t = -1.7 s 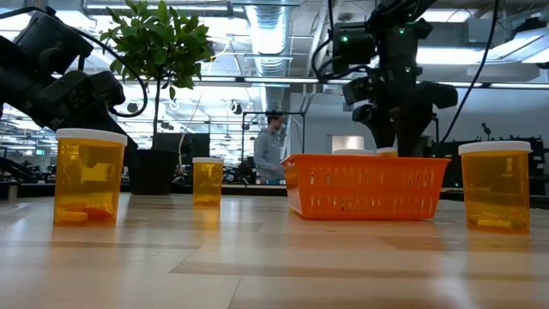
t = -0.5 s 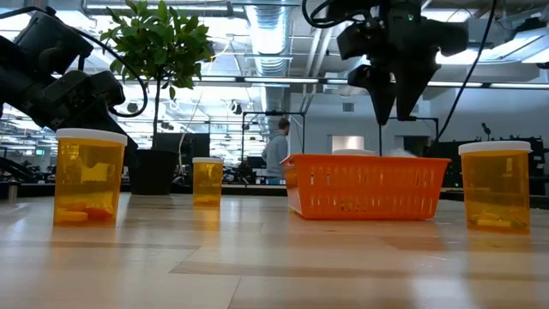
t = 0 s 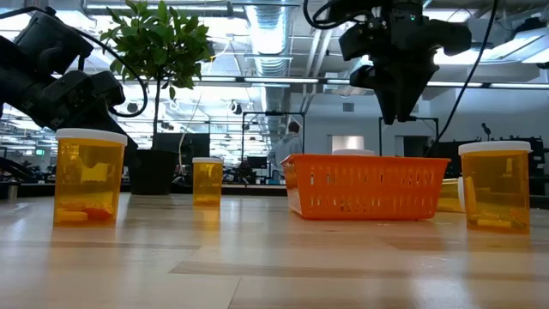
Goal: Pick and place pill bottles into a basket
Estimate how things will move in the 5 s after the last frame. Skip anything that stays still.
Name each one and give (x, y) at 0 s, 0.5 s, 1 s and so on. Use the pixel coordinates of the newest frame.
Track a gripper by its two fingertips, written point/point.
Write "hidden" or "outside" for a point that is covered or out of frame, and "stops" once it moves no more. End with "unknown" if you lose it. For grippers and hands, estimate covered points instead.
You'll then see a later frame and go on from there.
small amber pill bottle: (442, 196) (444, 195) (445, 195) (441, 195) (438, 196) (435, 196) (435, 195) (438, 195) (433, 184) (420, 153) (408, 110)
robot's right gripper: (400, 122)/(389, 124) (411, 142)/(408, 150) (429, 166)/(435, 169) (454, 176)/(456, 181) (452, 193)/(454, 197) (442, 196)/(445, 201) (440, 197)/(443, 200) (445, 198)/(447, 200) (443, 192)/(444, 195) (425, 148)/(424, 154) (422, 106)/(417, 114)

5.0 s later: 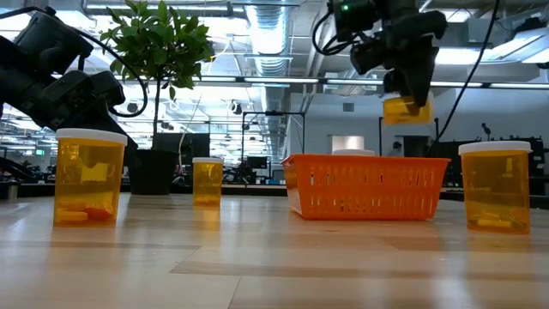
small amber pill bottle: (408, 110) (400, 108) (392, 106) (385, 103) (376, 76) (391, 73) (431, 97) (430, 127) (413, 112) (395, 106) (388, 114)
orange plastic basket: (365, 186) (365, 186) (365, 186) (365, 186) (365, 186) (365, 186) (365, 186) (356, 186) (342, 186) stops
white-capped pill bottle: (353, 182) (353, 182) (353, 182) (353, 182) (353, 182) (353, 182) (353, 182) (347, 182) (335, 182) stops
robot's right gripper: (421, 107)/(416, 115) (431, 106)/(417, 110) (419, 112)/(401, 111) (404, 108)/(382, 102) (393, 87)/(369, 74) (403, 82)/(376, 64) (449, 102)/(415, 90) (455, 136)/(419, 126) (430, 116)/(394, 105) (415, 110)/(380, 99) (399, 117)/(366, 106)

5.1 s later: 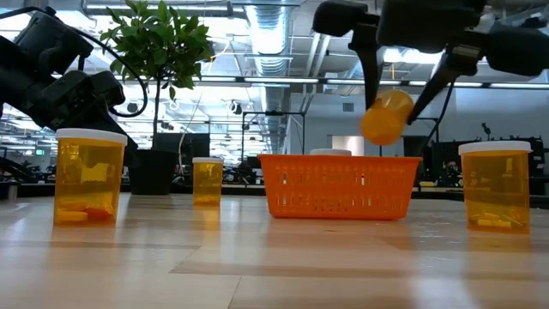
small amber pill bottle: (387, 117) (377, 127) (382, 131) (384, 151) (385, 159) (384, 178) stops
orange plastic basket: (339, 186) (339, 186) (339, 186) (353, 186) (364, 186) stops
white-capped pill bottle: (331, 182) (331, 182) (331, 182) (335, 181) (343, 182) stops
robot's right gripper: (406, 121)/(371, 111) (397, 131)/(363, 121) (401, 135)/(366, 126) (403, 150)/(371, 144) (399, 157)/(367, 150) (407, 158)/(369, 150) (412, 157)/(372, 148) (415, 147)/(374, 138) (407, 81)/(370, 70) (442, 17)/(424, 31) (505, 33)/(476, 58)

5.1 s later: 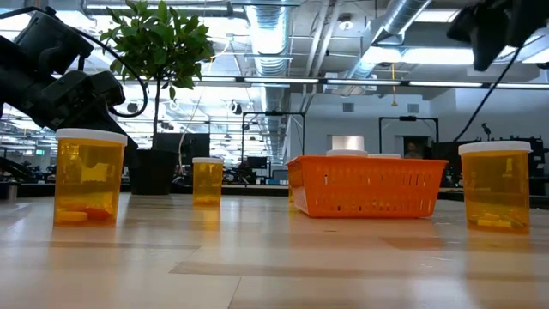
large amber pill bottle: (496, 186) (496, 186) (496, 186) (496, 186) (496, 186) (496, 186) (496, 186) (496, 186) (498, 186) (496, 172) (491, 147)
robot's right gripper: (513, 46)/(480, 69) (545, 94)/(491, 117) (531, 127)/(479, 138) (531, 138)/(478, 145) (524, 143)/(471, 148) (518, 154)/(467, 157) (537, 202)/(477, 192) (516, 196)/(464, 189) (514, 195)/(474, 191) (538, 190)/(490, 188) (520, 156)/(476, 161)

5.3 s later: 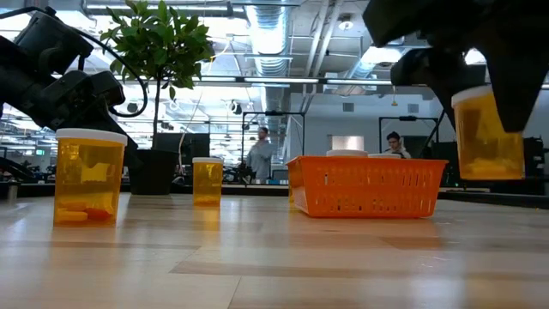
large amber pill bottle: (488, 132) (453, 131) (419, 129) (398, 130) (399, 134) (399, 151) (395, 179) (389, 182) stops
robot's right gripper: (506, 133)/(468, 140) (451, 113)/(427, 122) (417, 124)/(399, 129) (407, 125)/(389, 131) (406, 124)/(388, 131) (406, 124)/(387, 131) (406, 124)/(388, 131) (421, 117)/(402, 123) (398, 84)/(391, 85) (423, 111)/(428, 109) (431, 122)/(439, 120)

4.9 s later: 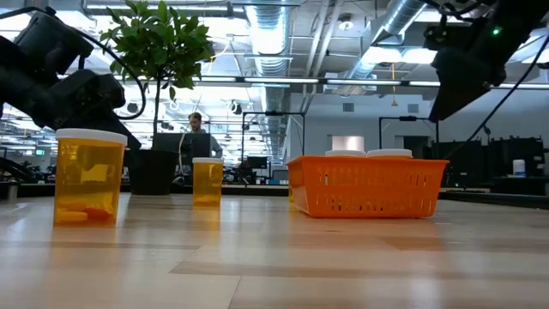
robot's left gripper: (140, 165)/(139, 150) (160, 123)/(155, 98) (220, 52)/(220, 33) (280, 95)/(281, 86) (296, 145)/(295, 139) (305, 157)/(303, 153) (303, 156)/(300, 158) (309, 155)/(307, 155) (307, 156)/(305, 155) (305, 159)/(303, 158) (304, 163)/(302, 162)
robot's right gripper: (431, 121)/(439, 118) (422, 120)/(431, 119) (421, 124)/(425, 119) (427, 124)/(431, 118) stops

